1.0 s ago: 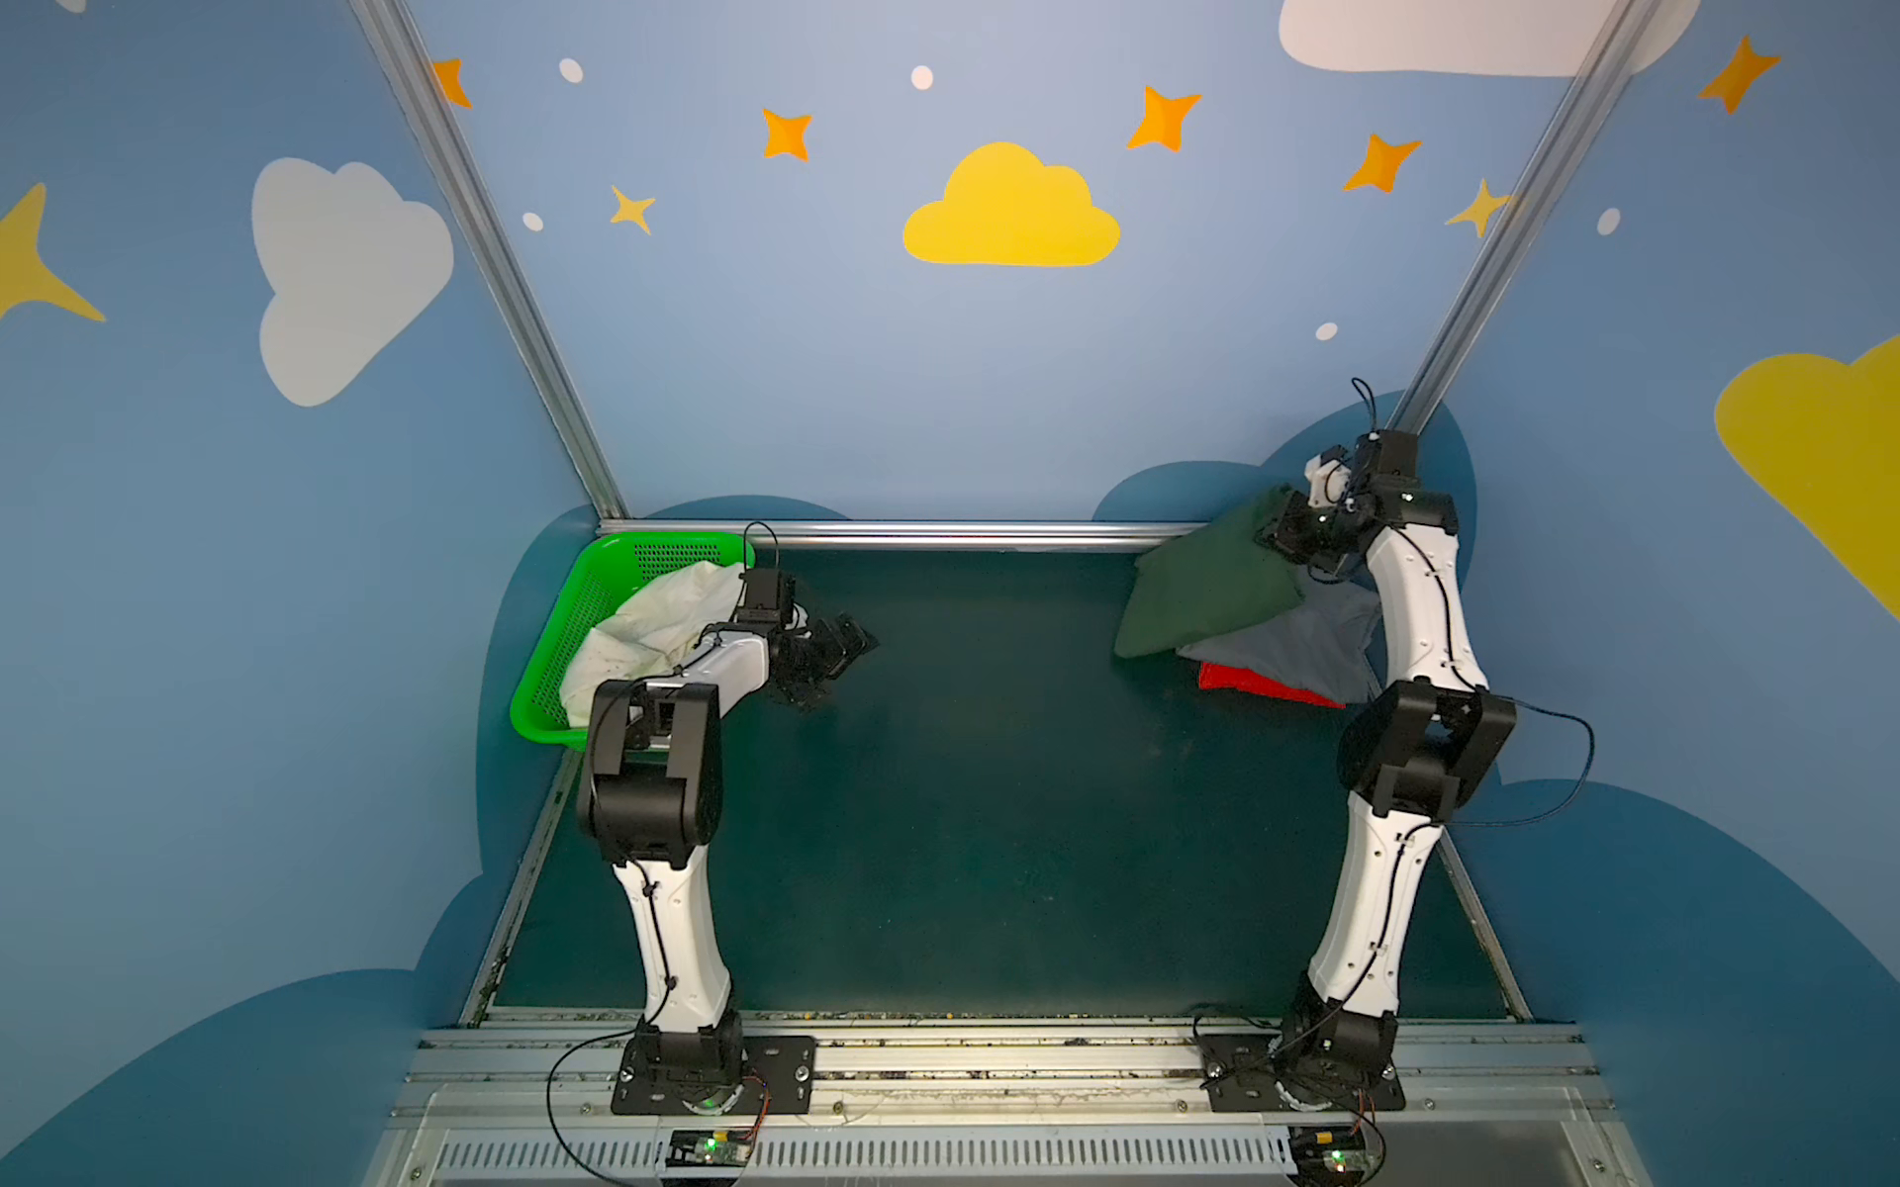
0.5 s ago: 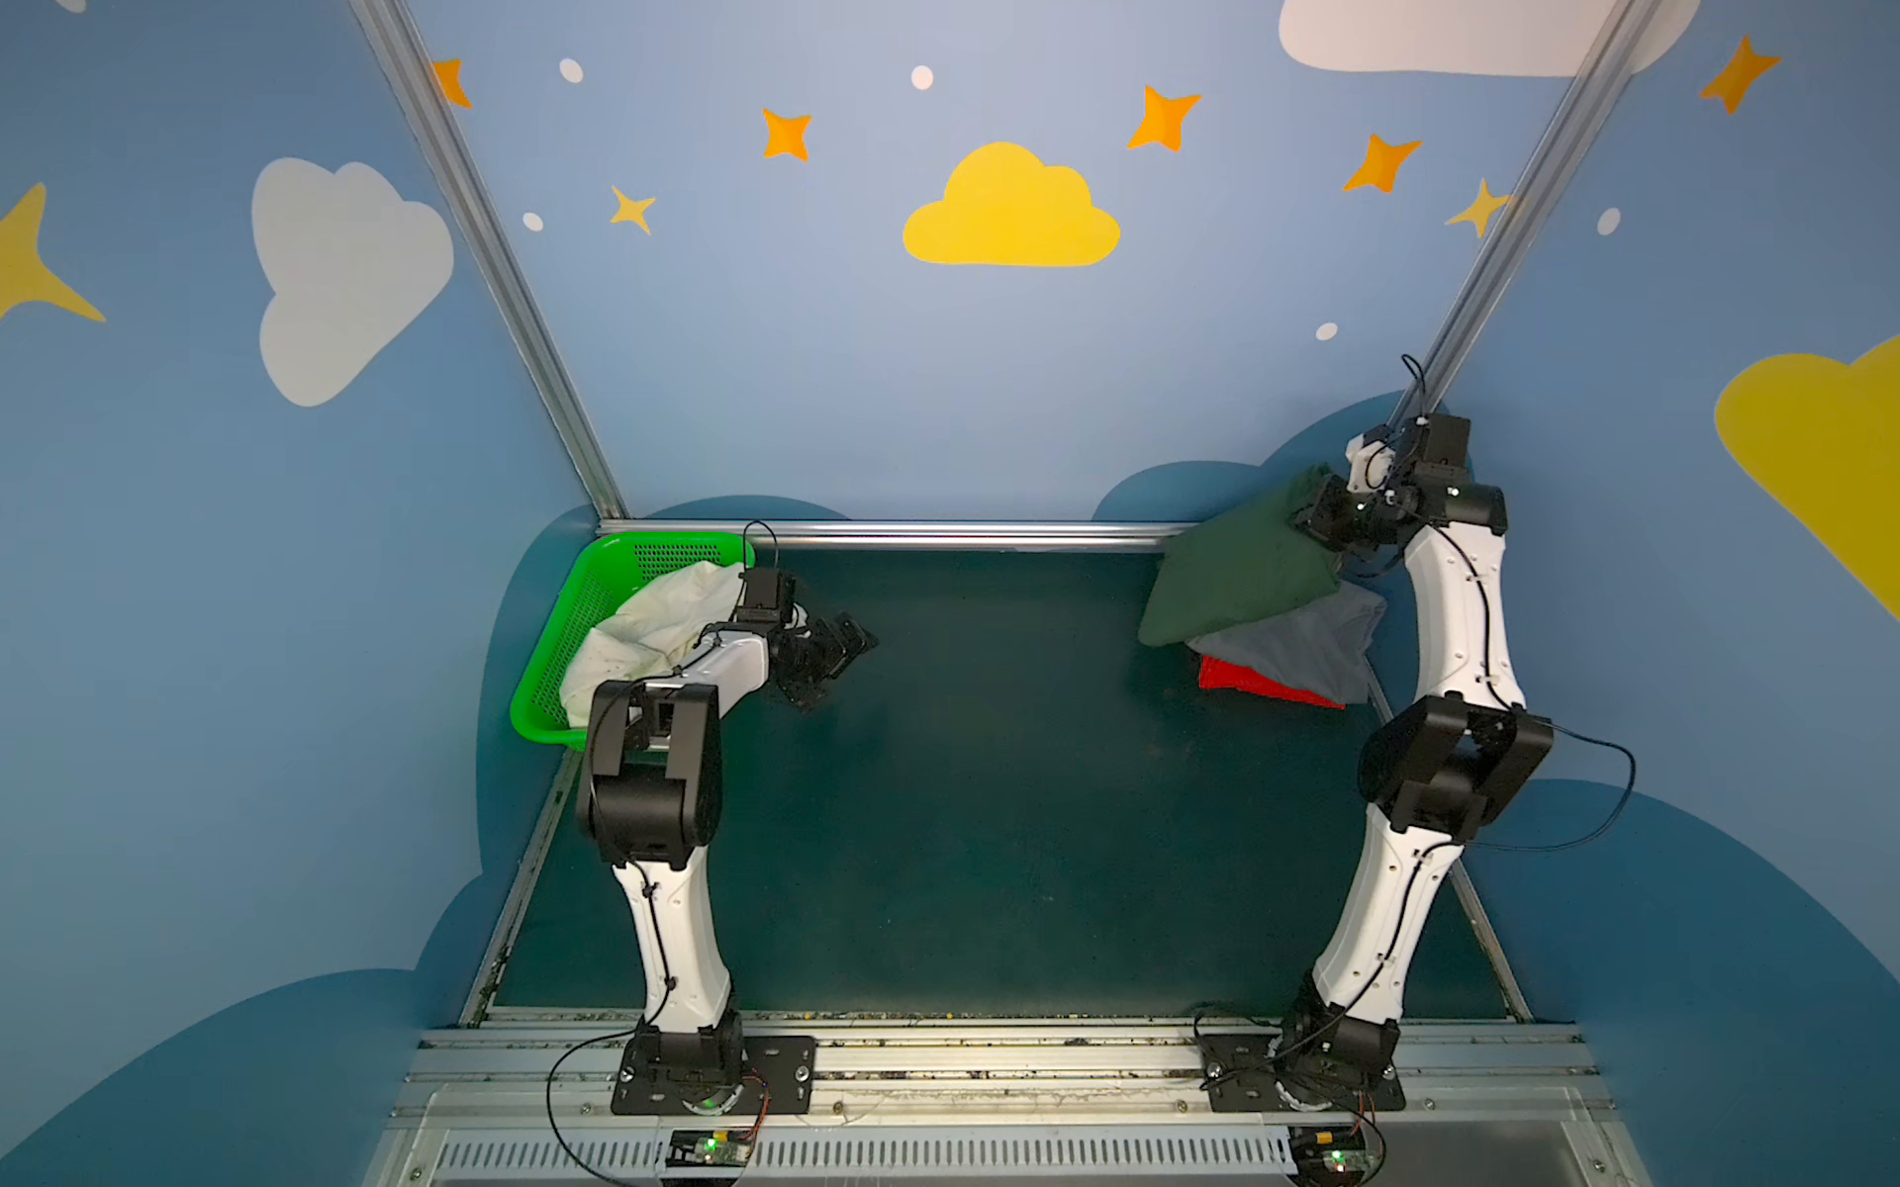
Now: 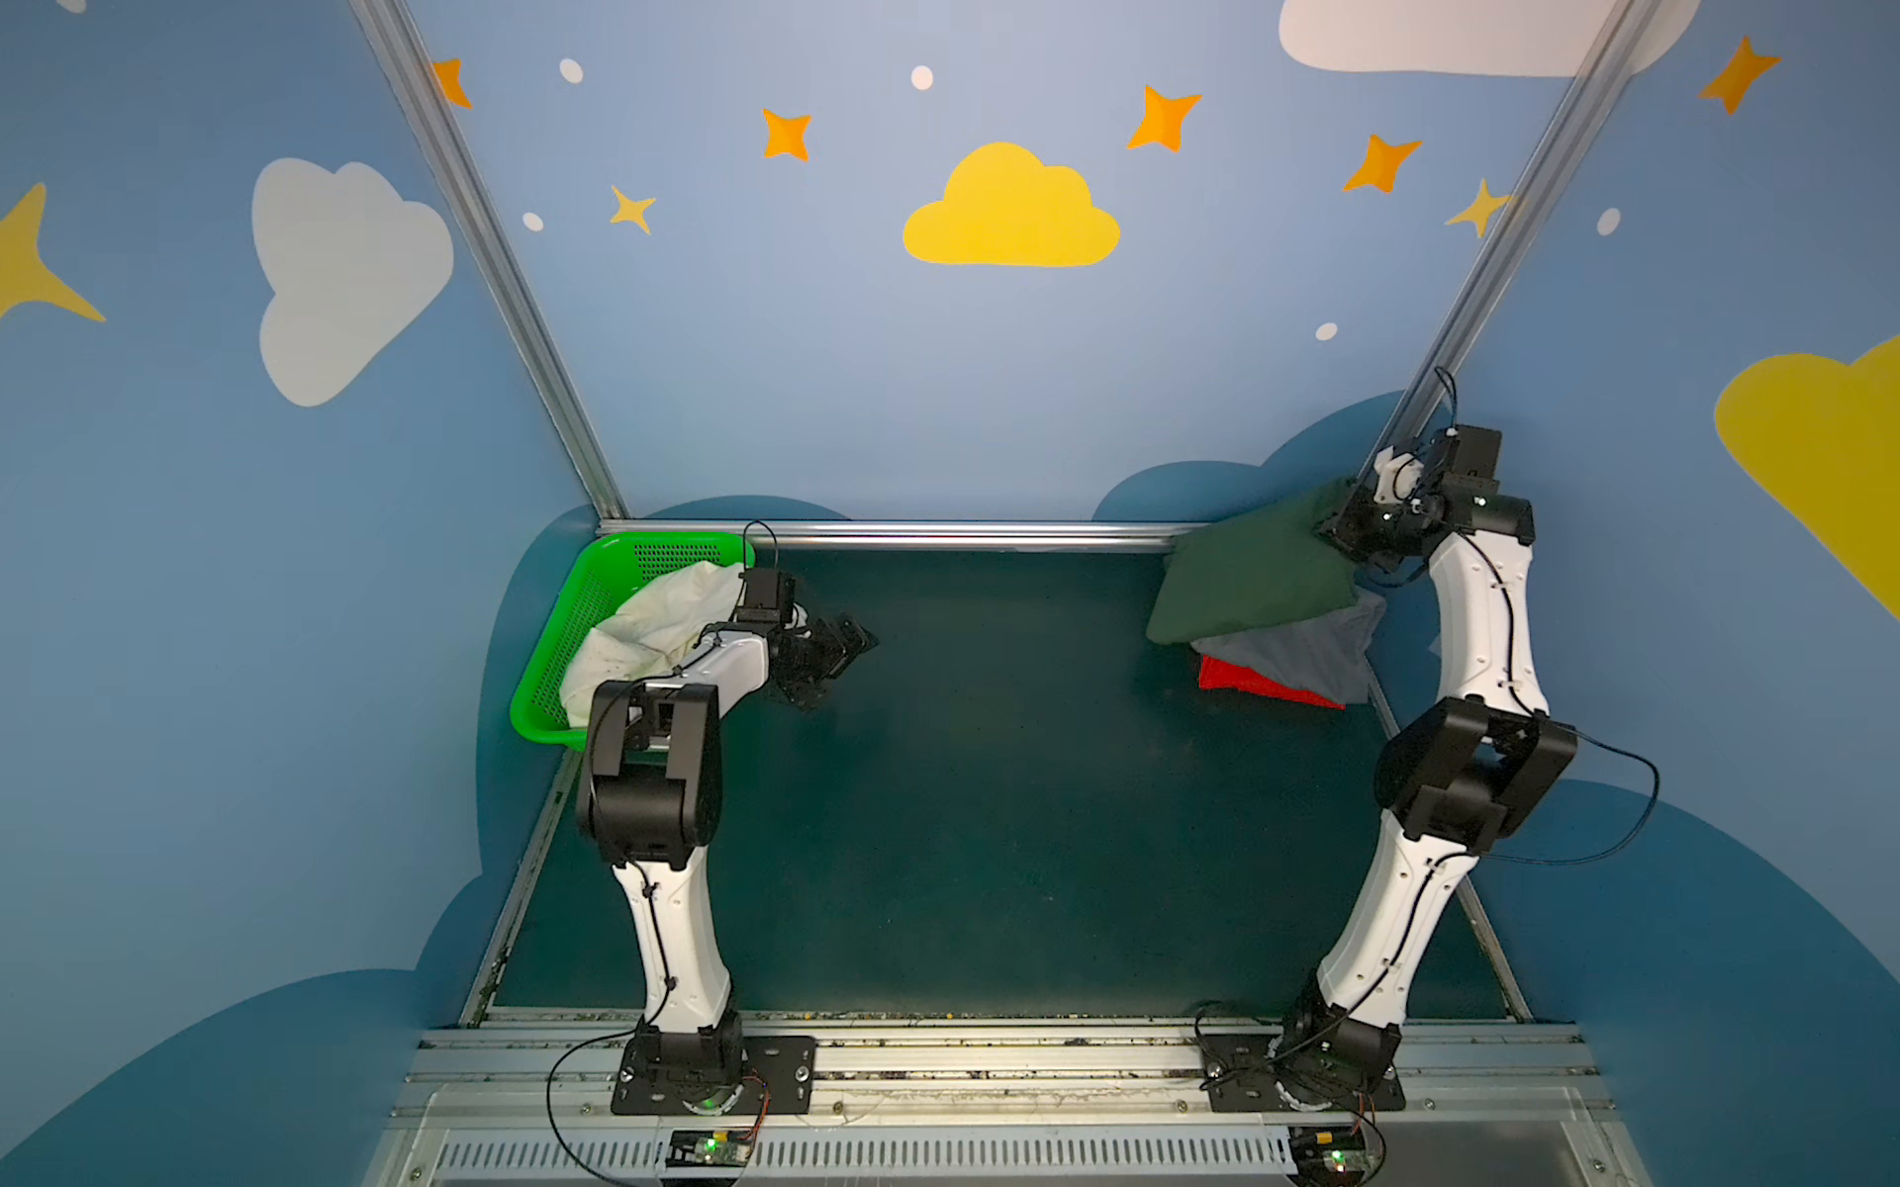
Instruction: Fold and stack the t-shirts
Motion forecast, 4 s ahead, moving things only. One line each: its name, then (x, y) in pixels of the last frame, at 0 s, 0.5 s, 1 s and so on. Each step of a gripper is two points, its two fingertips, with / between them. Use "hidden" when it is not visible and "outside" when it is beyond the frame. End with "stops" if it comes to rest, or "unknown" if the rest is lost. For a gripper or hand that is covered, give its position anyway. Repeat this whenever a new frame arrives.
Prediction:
dark green folded t-shirt: (1259, 567) (1273, 575) (1284, 583) (1277, 595) stops
left gripper: (876, 641)/(831, 700) (878, 639)/(831, 698) (879, 636)/(829, 697) (865, 635)/(812, 697) (838, 647)/(781, 699) (781, 703)/(708, 719) (771, 740)/(659, 768) (783, 746)/(674, 763) (793, 751)/(686, 760)
right gripper: (1318, 528)/(1324, 537) (1338, 538)/(1344, 547) (1350, 554)/(1367, 576) (1311, 579)/(1346, 610) (1260, 627)/(1316, 658) (1220, 739)/(1297, 751) (1219, 750)/(1306, 762) stops

